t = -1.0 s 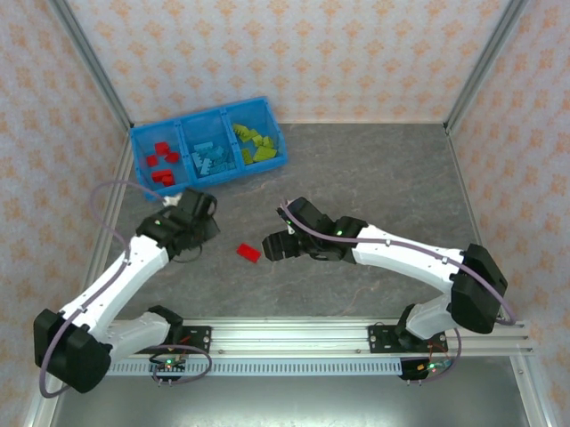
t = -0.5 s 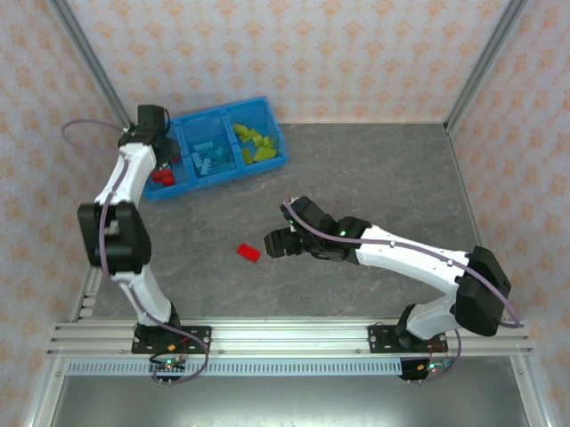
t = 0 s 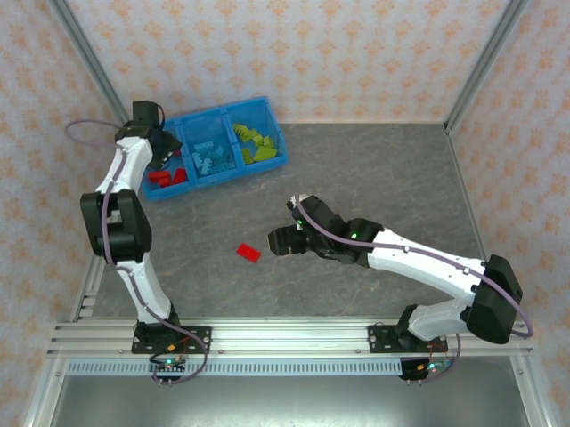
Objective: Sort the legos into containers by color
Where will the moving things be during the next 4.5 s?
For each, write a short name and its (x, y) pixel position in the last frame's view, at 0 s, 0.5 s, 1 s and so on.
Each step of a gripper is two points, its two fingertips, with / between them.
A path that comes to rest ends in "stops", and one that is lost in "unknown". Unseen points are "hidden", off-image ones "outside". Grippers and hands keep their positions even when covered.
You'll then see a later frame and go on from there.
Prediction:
red lego brick: (248, 253) (248, 253) (248, 252) (243, 250) (239, 247) hidden hidden hidden (174, 160) (174, 160)
robot's left gripper: (161, 161)/(173, 148) (207, 208)/(220, 197) (236, 260)/(258, 244) (243, 261)/(259, 250) (238, 257)/(245, 253) (179, 174)/(185, 168) (159, 157)/(168, 146) (194, 162)/(211, 153) (171, 207)/(205, 202) (165, 209)/(196, 204)
robot's right gripper: (274, 238)/(298, 232) (277, 233)/(303, 228) (280, 233)/(307, 228) (284, 233)/(312, 228) (274, 245)/(299, 239) (268, 240)/(293, 233) (275, 236)/(301, 228) (346, 202)/(380, 208) (423, 214)/(451, 234) (395, 196)/(424, 208)

